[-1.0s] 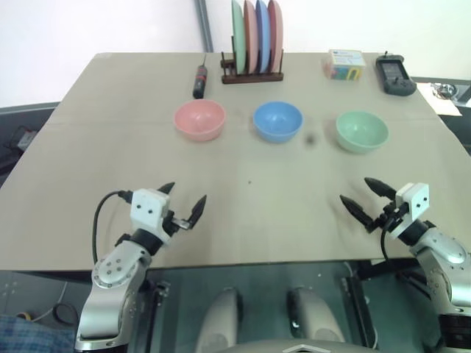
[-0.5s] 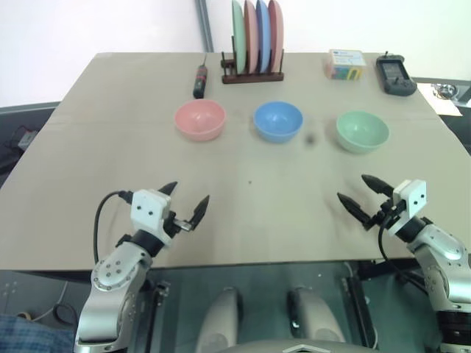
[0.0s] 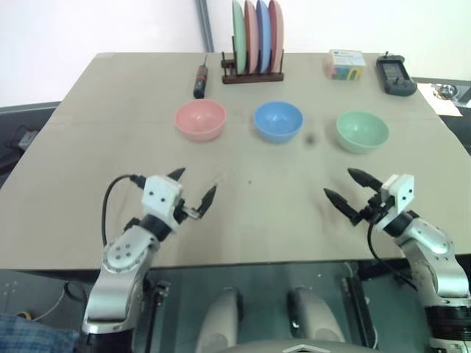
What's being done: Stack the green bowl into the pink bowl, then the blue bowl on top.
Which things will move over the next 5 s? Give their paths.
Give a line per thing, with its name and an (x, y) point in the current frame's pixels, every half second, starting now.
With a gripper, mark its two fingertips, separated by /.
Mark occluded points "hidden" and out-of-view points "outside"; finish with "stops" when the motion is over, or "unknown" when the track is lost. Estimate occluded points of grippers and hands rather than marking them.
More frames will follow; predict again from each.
pink bowl: (200, 120) (200, 120) (204, 119) (229, 149) (255, 179) (264, 182) (265, 179) stops
green bowl: (363, 132) (363, 132) (363, 132) (363, 132) (363, 132) (363, 132) (363, 132) (363, 132) (364, 125) (295, 126) (268, 160)
left gripper: (185, 168)/(216, 185) (192, 134)/(218, 145) (204, 126)/(220, 142) (231, 161)/(239, 175) (257, 195)/(258, 209) (248, 181)/(254, 205) (222, 156)/(241, 186) (176, 185)/(203, 208) (174, 188)/(202, 210) (182, 183)/(208, 208) (184, 178)/(210, 203)
right gripper: (324, 188)/(347, 168) (294, 163)/(319, 135) (294, 163)/(319, 134) (295, 164)/(320, 136) (296, 166)/(321, 137) (304, 163)/(329, 137) (317, 159)/(341, 135) (335, 146)/(355, 133) (340, 142)/(351, 134) (286, 157)/(298, 144) (267, 177)/(272, 156)

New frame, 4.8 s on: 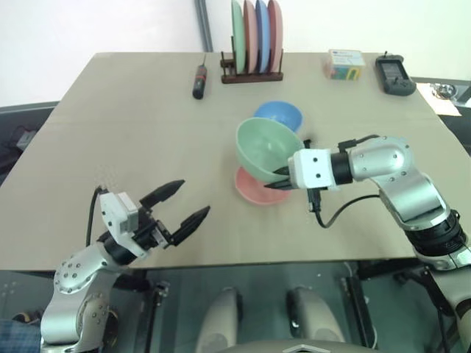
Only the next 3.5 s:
green bowl: (270, 150) (266, 176) stops
blue bowl: (278, 121) (278, 121) (278, 121) (278, 121) (282, 113) (277, 135) (272, 157) (269, 174)
left gripper: (185, 180)/(210, 206) (183, 174)/(210, 198) (163, 159)/(197, 177) (147, 161)/(183, 176) (146, 161)/(183, 176) (160, 165)/(192, 183) (174, 168)/(201, 190) (180, 179)/(205, 202)
right gripper: (264, 186)/(272, 172) (271, 163)/(272, 132) (277, 140)/(281, 115) (271, 147)/(277, 128) (274, 142)/(278, 131) (285, 154)/(289, 135) (297, 165)/(299, 139) (319, 178)/(324, 148)

